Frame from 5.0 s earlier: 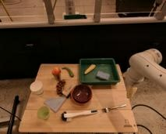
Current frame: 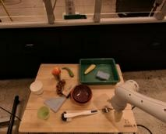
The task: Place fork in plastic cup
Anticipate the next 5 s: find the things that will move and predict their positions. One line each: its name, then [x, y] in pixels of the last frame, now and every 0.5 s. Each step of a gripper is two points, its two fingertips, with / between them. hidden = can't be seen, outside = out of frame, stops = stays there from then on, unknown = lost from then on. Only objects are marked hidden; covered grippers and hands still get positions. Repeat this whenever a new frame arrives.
metal fork: [114, 108] [114, 108] [114, 108] [114, 108] [114, 108] [114, 108] [114, 108] [114, 107] [114, 106] [114, 105] [114, 104]
robot's right gripper: [116, 123]/[107, 104] [116, 122]/[108, 104] [116, 122]/[108, 104] [116, 122]/[108, 104] [116, 122]/[108, 104] [117, 121]/[109, 103] [114, 117]/[109, 106] [113, 112]/[112, 110] [112, 112]/[112, 111] [112, 111]/[111, 110] [111, 105]/[110, 104]

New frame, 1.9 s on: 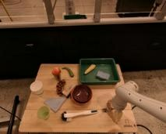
metal fork: [114, 108] [114, 108] [114, 108] [114, 108] [114, 106] [114, 105] [114, 104] [111, 103] [108, 102] [105, 101] [102, 100]
robot's right gripper: [116, 122]/[108, 104] [116, 122]/[109, 103] [115, 119]/[109, 105] [113, 112]/[112, 110] [113, 112]/[112, 111] [112, 112]/[112, 111] [111, 106]/[110, 105] [110, 103]/[110, 102] [106, 101]/[106, 100] [102, 100]/[101, 99] [94, 101]/[93, 100]

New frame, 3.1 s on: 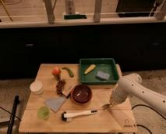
metal fork: [114, 104] [111, 102] [108, 101] [105, 100] [102, 99] [99, 98] [96, 97] [93, 96] [90, 95] [87, 94] [84, 93]
robot's right gripper: [111, 105]/[110, 104] [110, 103]/[109, 102] [106, 101]/[105, 100] [100, 100]/[99, 99] [93, 101]/[92, 100] [87, 100]/[86, 99] [85, 99]/[84, 99] [84, 99]/[83, 98] [83, 98]/[82, 97] stops

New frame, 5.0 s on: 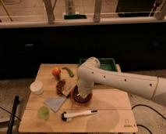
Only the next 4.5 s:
metal fork: [84, 93] [79, 94] [75, 94] [71, 95] [66, 95] [62, 96] [58, 96] [53, 97] [49, 97] [45, 97]
robot's right gripper: [83, 98]/[82, 98] [79, 100]/[78, 99] [69, 103]/[68, 102] [65, 103]/[64, 103] [59, 103]/[58, 103] [54, 104]/[53, 104] [50, 105]/[49, 105] [51, 105]/[49, 105] [48, 105]/[47, 105] [41, 108]/[40, 108]

